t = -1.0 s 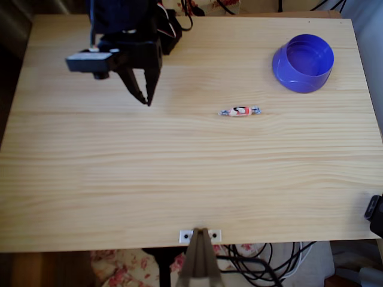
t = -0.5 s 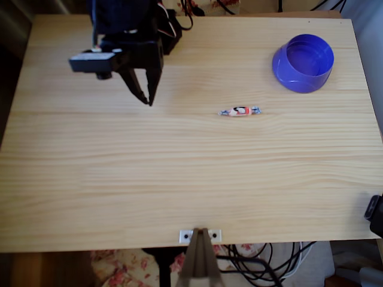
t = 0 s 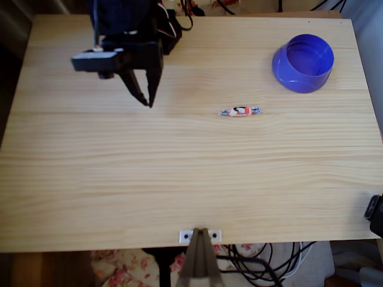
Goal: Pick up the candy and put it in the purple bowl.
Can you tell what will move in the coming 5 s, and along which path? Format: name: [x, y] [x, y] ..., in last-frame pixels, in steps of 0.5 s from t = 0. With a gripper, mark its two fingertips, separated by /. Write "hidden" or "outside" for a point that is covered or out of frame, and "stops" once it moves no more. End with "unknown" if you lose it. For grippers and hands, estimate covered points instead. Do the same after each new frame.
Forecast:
wrapped candy: [240, 111] [240, 111] [240, 111] [240, 111] [240, 111] [240, 111] [240, 111] [240, 111] [240, 111] [242, 107] [257, 83]
gripper: [151, 107]/[151, 107] [162, 101]/[162, 101] [189, 82]/[189, 82] [254, 79]/[254, 79] [248, 96]/[248, 96] [240, 105]/[240, 106] [241, 101]/[241, 112] [243, 107]/[243, 119] [239, 109]/[238, 121] [240, 111]/[240, 116] [263, 82]/[262, 87]

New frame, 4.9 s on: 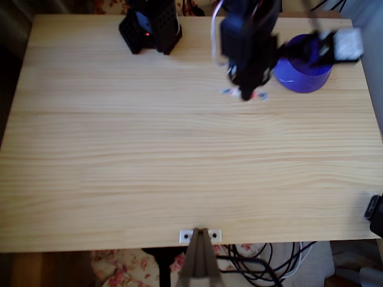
wrapped candy: [245, 94] [306, 39] [309, 48] [306, 59] [306, 58] hidden [306, 58] stops
gripper: [248, 92]/[247, 97] [311, 35]/[311, 40] [324, 34]/[325, 39] [326, 42]/[326, 54] [341, 84]/[341, 84] [247, 140]/[247, 140] [186, 133]/[186, 133] [147, 113]/[147, 113] [141, 101]/[141, 101] stops

